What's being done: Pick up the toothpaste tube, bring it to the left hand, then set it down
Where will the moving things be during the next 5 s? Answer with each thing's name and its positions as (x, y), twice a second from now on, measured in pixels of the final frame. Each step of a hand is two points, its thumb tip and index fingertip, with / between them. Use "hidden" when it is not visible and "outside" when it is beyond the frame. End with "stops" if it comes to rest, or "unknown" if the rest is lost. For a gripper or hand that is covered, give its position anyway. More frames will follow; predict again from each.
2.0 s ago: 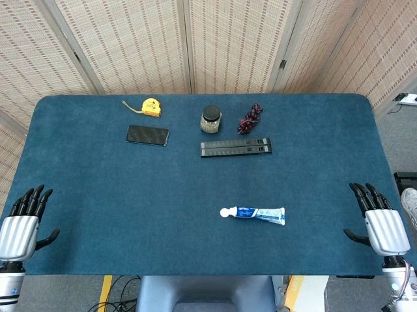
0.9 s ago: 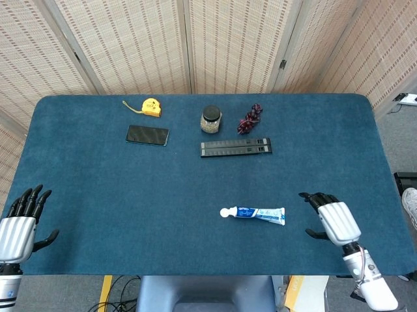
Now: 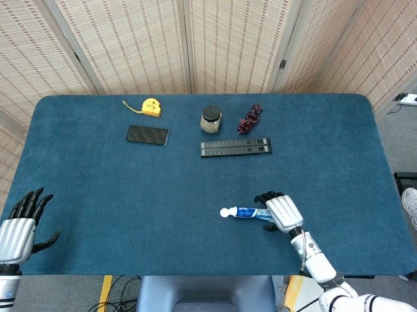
blue and white toothpaste tube: (255, 214) (255, 214) (255, 214) (255, 214) (253, 212) (244, 208) (225, 204) (205, 203) (186, 193) (173, 185) (175, 182)
left robot hand: (59, 233)/(53, 195) (57, 233)/(51, 196) (57, 234)/(50, 196) (56, 235)/(50, 197) (60, 230)/(55, 193) (75, 216)/(70, 177) (99, 198)/(86, 152) (90, 169)/(109, 155) (104, 162)/(128, 152) (119, 157)/(143, 148) (128, 154)/(157, 149)
right robot hand: (264, 227)/(255, 200) (256, 224)/(249, 203) (253, 222)/(247, 204) (253, 221)/(248, 205) (251, 218)/(247, 204) (243, 213)/(239, 200) (225, 210)/(222, 197) (205, 209)/(202, 196) (186, 200)/(185, 187) (173, 193)/(173, 179) (174, 189)/(175, 175)

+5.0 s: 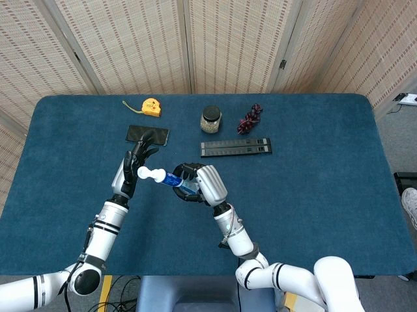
blue and white toothpaste tube: (175, 181) (176, 184) (173, 189) (174, 193) (176, 199) (177, 201) (177, 204) (179, 204) (185, 202) (204, 203) (218, 203)
left robot hand: (129, 153)/(158, 150) (135, 152)/(165, 149) (140, 158)/(163, 148) (144, 165)/(162, 148) (148, 176)/(164, 145) (159, 191)/(177, 149) (170, 199)/(188, 157) (177, 203)/(193, 163) (175, 202)/(189, 163) (152, 186)/(163, 149) (128, 178)/(133, 142)
right robot hand: (174, 189)/(175, 175) (172, 190)/(172, 177) (170, 194)/(169, 181) (173, 199)/(171, 185) (177, 204)/(175, 190) (177, 206)/(175, 191) (174, 207)/(172, 193) (175, 207)/(173, 193) (182, 208)/(176, 194) (202, 207)/(198, 196) (226, 204)/(220, 190)

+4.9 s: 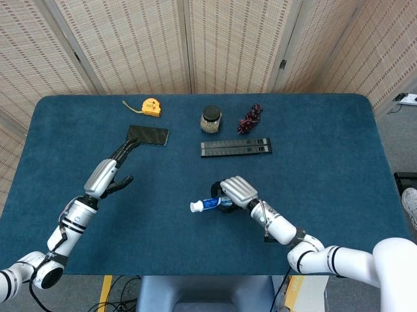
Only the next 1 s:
left robot hand: (132, 177)/(141, 143) (111, 181)/(102, 139) (78, 198)/(57, 154)
right robot hand: (218, 207)/(213, 196) (258, 193)/(249, 164) (312, 198)/(306, 165)

